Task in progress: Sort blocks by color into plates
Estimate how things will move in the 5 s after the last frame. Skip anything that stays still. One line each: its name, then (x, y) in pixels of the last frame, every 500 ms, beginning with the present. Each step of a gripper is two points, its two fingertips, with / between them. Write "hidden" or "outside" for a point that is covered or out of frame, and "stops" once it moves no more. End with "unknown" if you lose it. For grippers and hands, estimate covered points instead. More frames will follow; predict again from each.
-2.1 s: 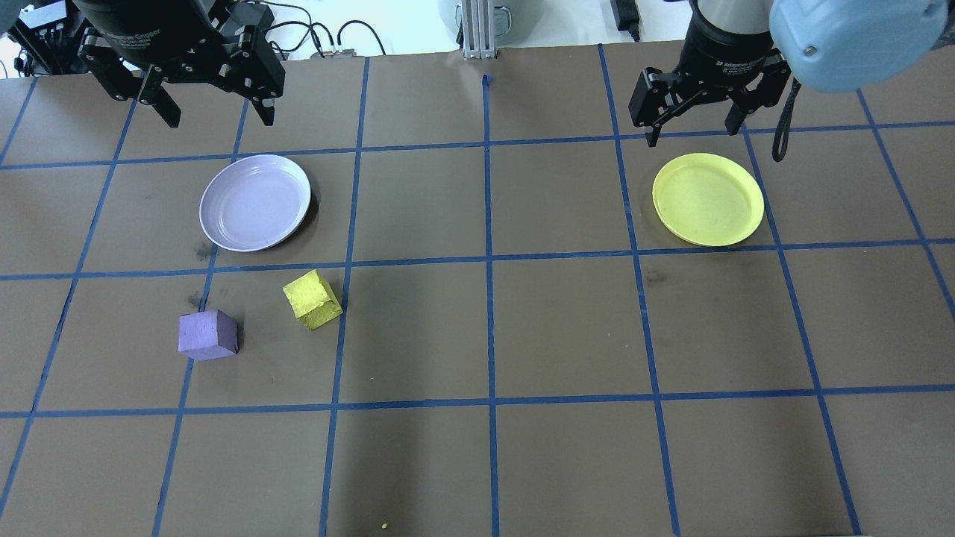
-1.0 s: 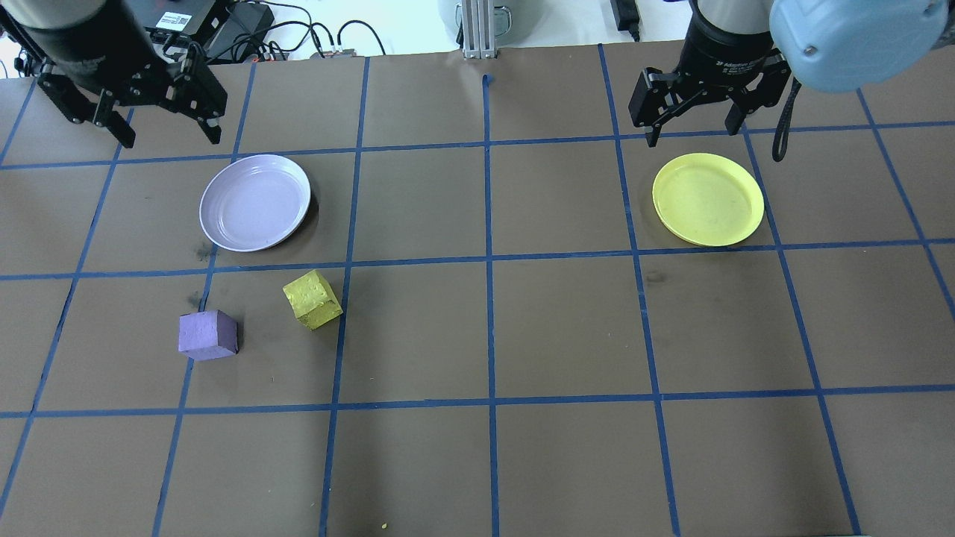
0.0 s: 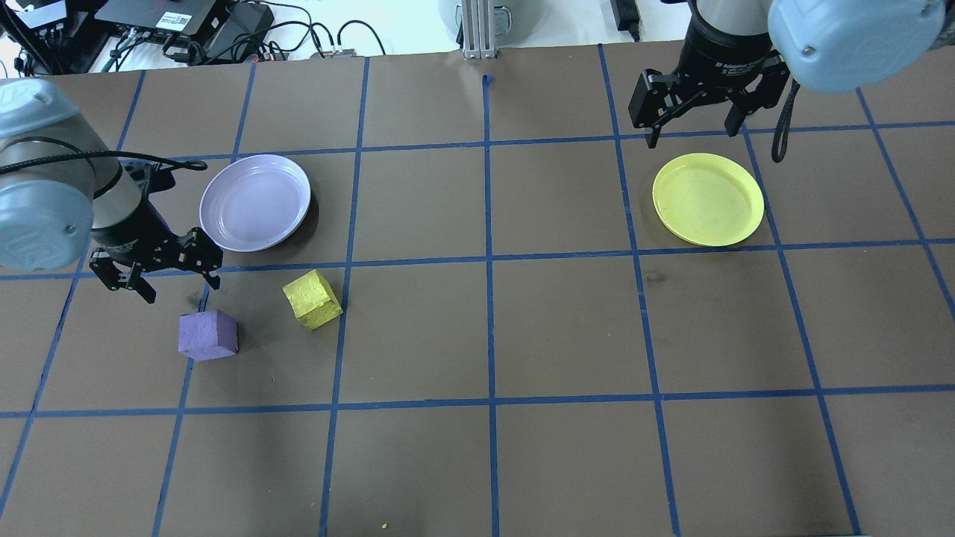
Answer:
purple block: (207, 334) (207, 334) (207, 334) (208, 334) (210, 335) (193, 315) (174, 248) (201, 209) (232, 201) (248, 204) (248, 204)
robot's left gripper: (152, 296)/(213, 284) (171, 323)/(229, 311) (178, 332)/(234, 320) (182, 342)/(226, 335) (196, 343)/(214, 340) (183, 336)/(204, 333) (145, 252)/(174, 250) (196, 200)/(221, 200) (198, 196)/(247, 196) (206, 186)/(256, 183) (177, 162)/(234, 153)
robot's right gripper: (652, 142)/(727, 132) (652, 142)/(727, 132) (653, 143)/(727, 132) (650, 154)/(723, 140) stops

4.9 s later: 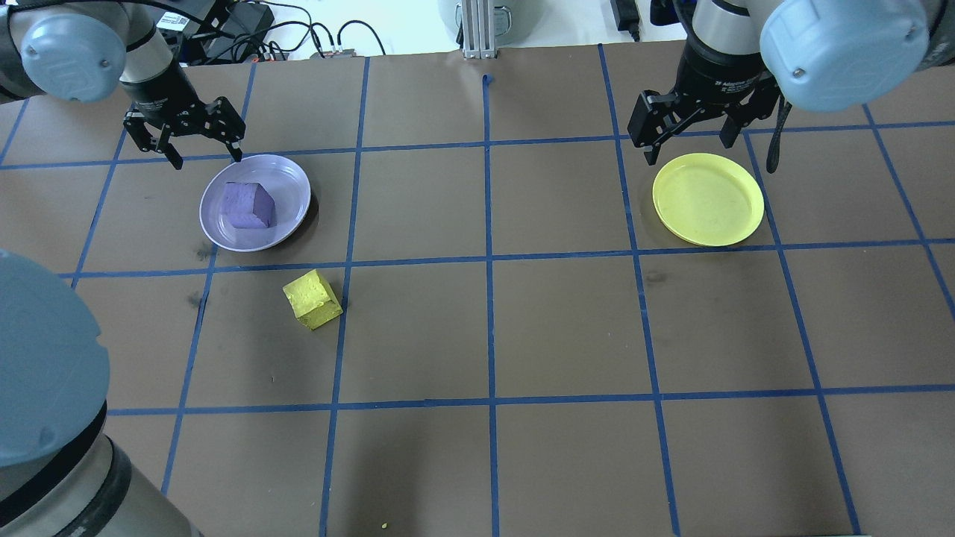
yellow block: (312, 298) (312, 298) (312, 298) (312, 298) (312, 298) (312, 298) (312, 298) (314, 300) (377, 296) (456, 295) (515, 291)
robot's left gripper: (183, 165)/(238, 159) (199, 201)/(256, 175) (238, 269)/(294, 242) (252, 290)/(307, 267) (263, 290)/(317, 269) (275, 302)/(326, 282) (301, 307)/(316, 301) (305, 301)/(317, 296) (365, 301)/(385, 293) (442, 293)/(467, 290) (496, 290)/(535, 287)
robot's right gripper: (651, 159)/(723, 144) (651, 152)/(723, 137) (651, 149)/(722, 134) (651, 150)/(722, 134) (651, 151)/(722, 135) (651, 150)/(722, 134) (650, 151)/(720, 135) (649, 150)/(719, 134) (649, 149)/(719, 132) (655, 143)/(725, 128) (677, 141)/(746, 125)

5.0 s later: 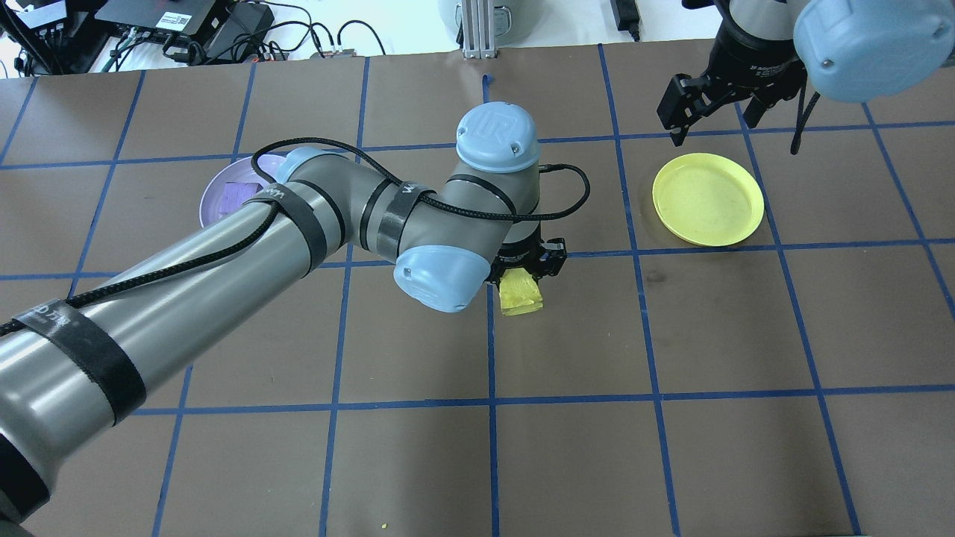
yellow block: (519, 291) (540, 292) (554, 288) stops
robot's left gripper: (497, 290)/(539, 286) (516, 295)/(574, 289) (516, 279)/(576, 272) (403, 227)/(464, 218) (258, 157)/(330, 142) (245, 101)/(332, 90) (255, 87)/(341, 74) (260, 119)/(343, 110) (258, 122)/(341, 114) (259, 123)/(342, 114) (263, 130)/(345, 121)
robot's right gripper: (678, 141)/(747, 125) (682, 142)/(750, 126) (682, 143)/(751, 127) (678, 146)/(748, 133) (665, 172)/(736, 175) (623, 193)/(690, 213) (580, 241)/(643, 262) (549, 252)/(606, 271) (530, 254)/(584, 272) (531, 268)/(584, 286) (543, 284)/(572, 293)

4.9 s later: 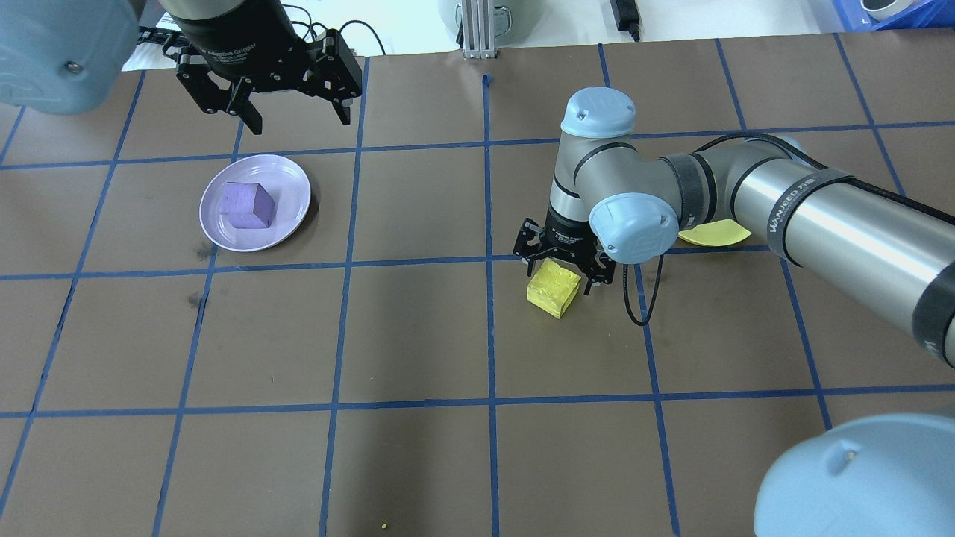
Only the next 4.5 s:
yellow block: (554, 288) (554, 289) (549, 262) (603, 192) (687, 179) (720, 178) (700, 173) stops
robot's right gripper: (537, 280)/(578, 293) (556, 288)/(556, 288) (550, 267)/(550, 267) (613, 184)/(613, 184) (711, 159)/(711, 159) (698, 171)/(754, 171) (703, 158)/(759, 158) (713, 134)/(778, 135) (663, 140)/(738, 150) (662, 157)/(746, 169)

